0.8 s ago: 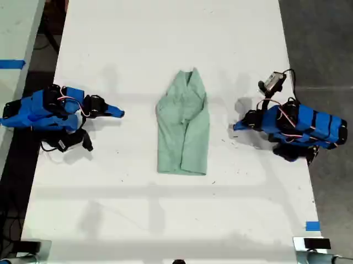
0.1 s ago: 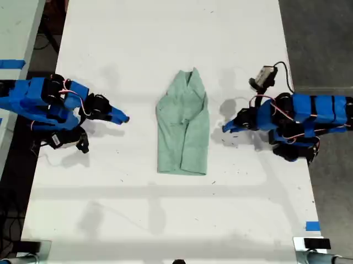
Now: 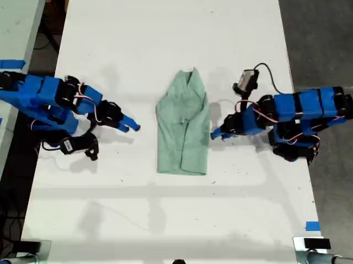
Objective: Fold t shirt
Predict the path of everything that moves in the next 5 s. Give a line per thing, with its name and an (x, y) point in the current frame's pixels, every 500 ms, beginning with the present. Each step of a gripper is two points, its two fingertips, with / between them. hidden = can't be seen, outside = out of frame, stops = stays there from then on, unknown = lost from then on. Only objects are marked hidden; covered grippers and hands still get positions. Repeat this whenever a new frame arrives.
green t-shirt: (183, 127) (183, 127) (183, 124) (185, 112) (186, 99) (185, 96) stops
robot's left gripper: (134, 131)/(139, 130) (160, 166)/(168, 169) (166, 169)/(167, 169) (168, 159)/(168, 159) (177, 80)/(179, 79) (154, 44)/(155, 44) (128, 101)/(128, 101) (121, 132)/(122, 132) stops
robot's right gripper: (218, 135)/(225, 136) (202, 160)/(212, 160) (203, 164)/(208, 164) (192, 156)/(193, 156) (203, 85)/(206, 86) (238, 70)/(240, 71) (231, 121)/(231, 121) (234, 140)/(238, 141) (236, 145)/(237, 146) (235, 139)/(237, 140) (235, 139)/(237, 139)

